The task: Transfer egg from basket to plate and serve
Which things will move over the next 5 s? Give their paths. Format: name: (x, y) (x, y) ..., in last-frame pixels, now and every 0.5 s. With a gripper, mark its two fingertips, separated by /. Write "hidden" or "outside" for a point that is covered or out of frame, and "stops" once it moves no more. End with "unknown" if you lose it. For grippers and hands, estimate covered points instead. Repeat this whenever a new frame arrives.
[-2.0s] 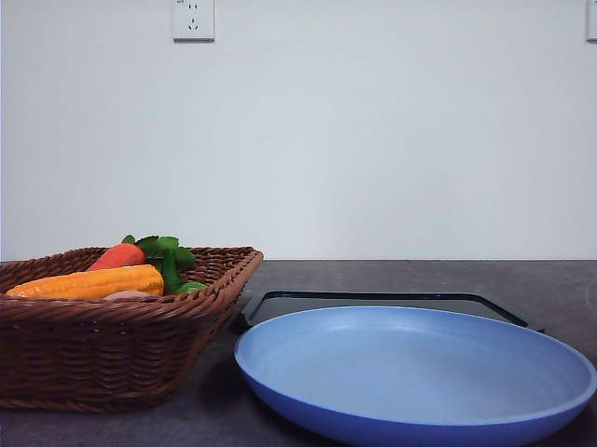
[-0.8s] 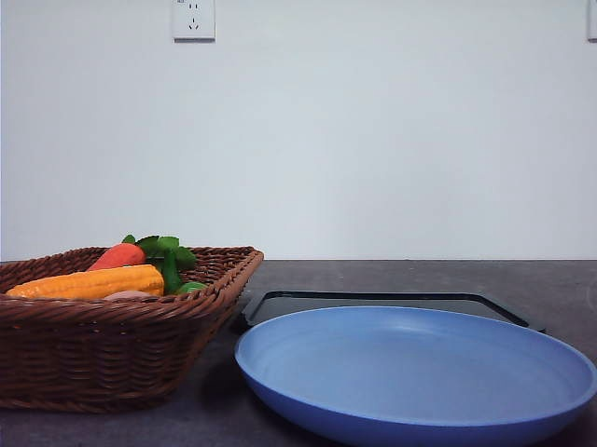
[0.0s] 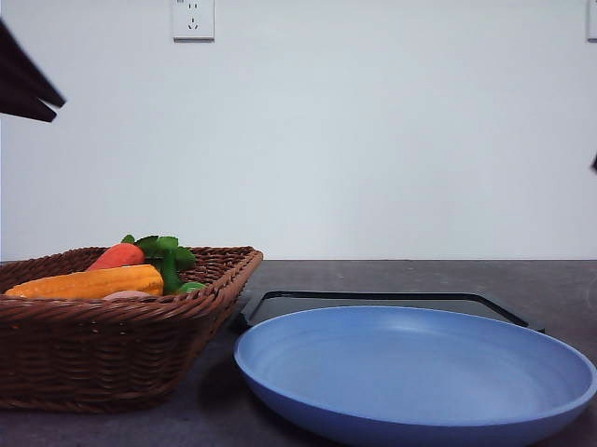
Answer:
brown egg: (131, 318) (131, 318) (131, 318) (131, 318) (133, 311) (144, 272) (154, 233) (231, 156) (383, 181) (423, 233) (420, 248)
blue plate: (416, 375) (416, 375) (439, 342) (462, 308) (478, 281) (476, 273) (474, 265) (462, 251) (467, 273) (465, 279) (461, 286)
left gripper: (64, 103)/(54, 118) (87, 86)/(53, 135) (113, 135)/(67, 179) (139, 185)/(80, 222) (161, 222)/(94, 252) (178, 222)/(114, 241) (195, 222)/(133, 229) (276, 164)/(225, 183) (437, 196)/(378, 199) (480, 251)/(417, 242) (470, 211)/(401, 208)
right gripper: outside (562, 337)/(595, 363) outside outside outside outside outside (588, 247)/(595, 265) outside outside outside

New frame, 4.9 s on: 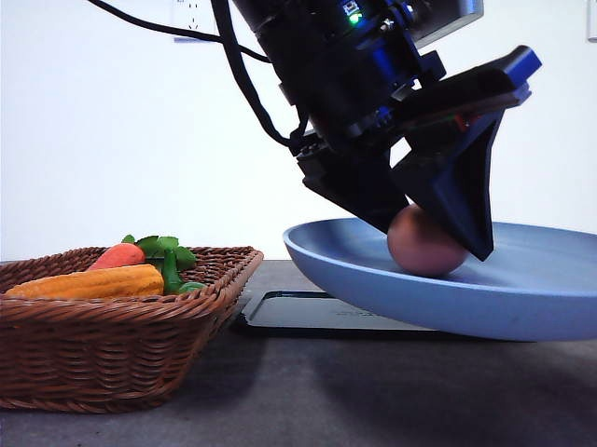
brown egg: (427, 240) (392, 280) (336, 262) (333, 274) (330, 287) stops
blue plate: (464, 279) (452, 312) (411, 276) (404, 287) (397, 298) stops
left gripper: (487, 257)/(415, 247) (402, 25)/(346, 52) outside outside outside (117, 0)/(74, 16) (42, 0)/(27, 10) outside outside outside outside
right gripper: outside (575, 306)/(590, 322) (499, 273)/(510, 280) (492, 247)/(511, 259) (485, 221)/(512, 238) (512, 155)/(524, 161) (524, 131)/(531, 136) (534, 139)/(539, 147) stops

